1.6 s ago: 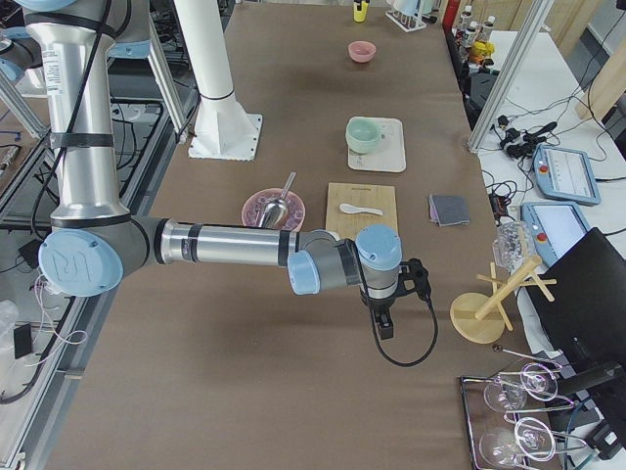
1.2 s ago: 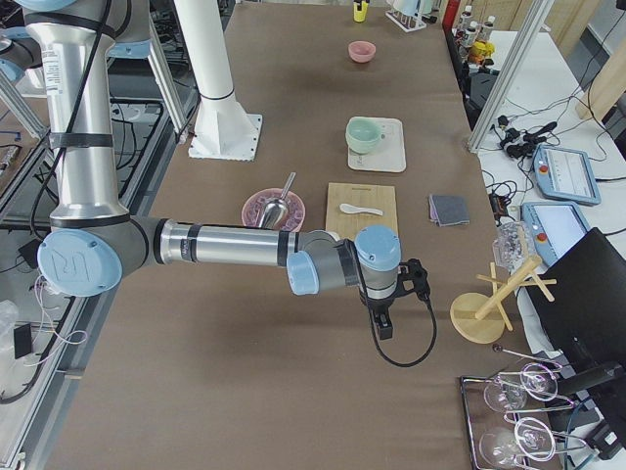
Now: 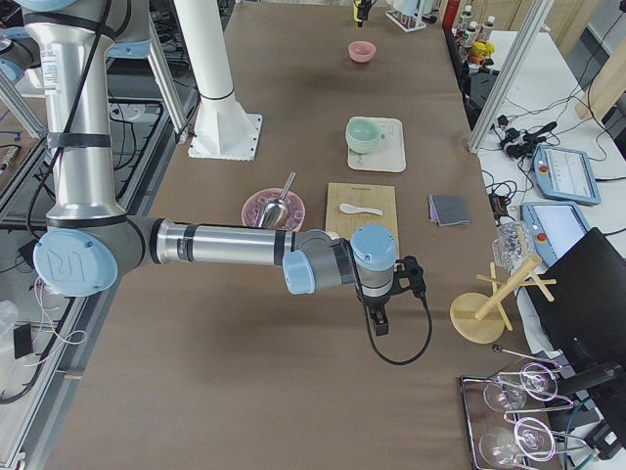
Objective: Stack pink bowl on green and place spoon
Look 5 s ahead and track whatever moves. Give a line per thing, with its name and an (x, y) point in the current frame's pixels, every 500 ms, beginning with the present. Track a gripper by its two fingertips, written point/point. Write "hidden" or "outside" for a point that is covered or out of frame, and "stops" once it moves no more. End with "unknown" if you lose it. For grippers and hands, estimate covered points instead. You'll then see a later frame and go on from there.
small pink bowl: (362, 51) (362, 52) (361, 54) (361, 57) (365, 77) (368, 97) (367, 109) (365, 119) (365, 125) stops
left gripper: (360, 27)/(360, 23) (361, 36)/(361, 32) (363, 44)/(363, 41) (364, 53)/(364, 51) (365, 72)/(365, 70) (367, 91)/(367, 89) (365, 103)/(365, 101) (363, 113)/(363, 111) (366, 113)/(366, 108) (366, 109)/(366, 104) (365, 105)/(365, 100)
right gripper: (382, 334)/(380, 324) (380, 332)/(378, 322) (378, 330)/(376, 320) (374, 324)/(373, 314) (364, 282)/(363, 274) (353, 241)/(354, 234) (353, 231)/(354, 224) (355, 228)/(356, 221) (361, 225)/(362, 218) (363, 221)/(364, 214) (364, 216)/(365, 211)

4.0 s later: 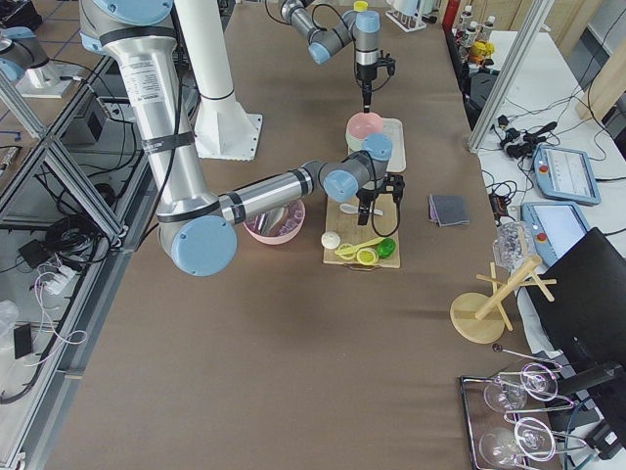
white spoon: (359, 210) (359, 208) (358, 207) (358, 202) (361, 172) (363, 142) (365, 120) (365, 127) (366, 134) stops
left gripper: (367, 113)/(367, 108) (366, 109)/(366, 104) (365, 104)/(365, 100) (364, 99)/(364, 94) (363, 80)/(363, 76) (362, 62)/(362, 57) (362, 46)/(362, 42) (360, 40)/(360, 36) (358, 34)/(358, 30) (354, 25)/(354, 22) (350, 16)/(350, 13)
right gripper: (362, 225)/(363, 217) (363, 220)/(364, 214) (365, 215)/(366, 211) (366, 207)/(367, 204) (368, 177)/(369, 174) (371, 146)/(371, 143) (374, 134)/(374, 130) (381, 186)/(381, 181) (388, 239)/(388, 231) (384, 286)/(384, 277) (380, 332)/(379, 323)

